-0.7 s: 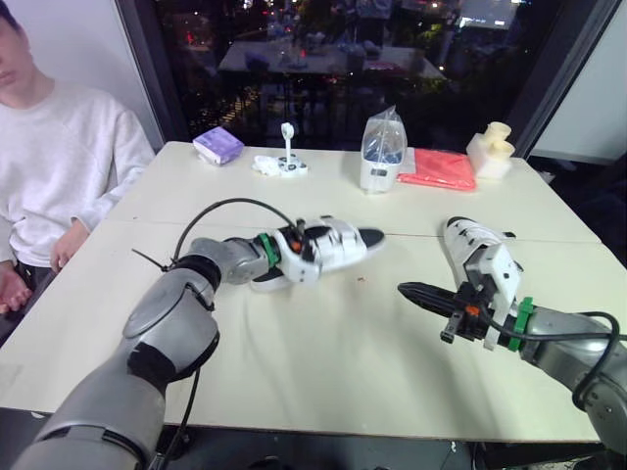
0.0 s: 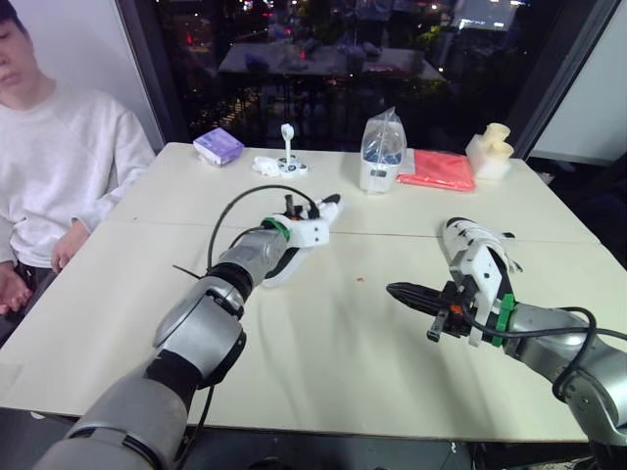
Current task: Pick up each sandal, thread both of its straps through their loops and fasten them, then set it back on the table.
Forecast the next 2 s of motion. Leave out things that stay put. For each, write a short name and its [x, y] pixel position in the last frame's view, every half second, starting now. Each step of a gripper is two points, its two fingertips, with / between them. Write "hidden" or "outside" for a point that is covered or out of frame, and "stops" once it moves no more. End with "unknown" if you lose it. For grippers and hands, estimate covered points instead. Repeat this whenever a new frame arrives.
white and black strapped sandal: [301, 241] [280, 241] stops
left gripper: [306, 215]/[312, 219] [289, 212]/[296, 215] [292, 214]/[307, 218] [291, 222]/[304, 226] [301, 250]/[301, 252]

